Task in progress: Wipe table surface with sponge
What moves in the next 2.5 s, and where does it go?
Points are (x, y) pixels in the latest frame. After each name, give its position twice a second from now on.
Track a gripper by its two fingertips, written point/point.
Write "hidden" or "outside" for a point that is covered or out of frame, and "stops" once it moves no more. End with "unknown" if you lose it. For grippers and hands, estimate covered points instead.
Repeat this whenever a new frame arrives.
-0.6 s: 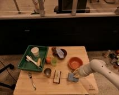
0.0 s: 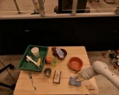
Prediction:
blue sponge: (75, 82) (76, 78) (73, 78) (74, 80) (78, 80) (78, 78)
robot's right gripper: (76, 79)/(75, 77) (78, 75)/(78, 73) (73, 75)/(73, 73) (74, 79)/(74, 77) (79, 77)/(79, 76) (77, 75)/(77, 74)

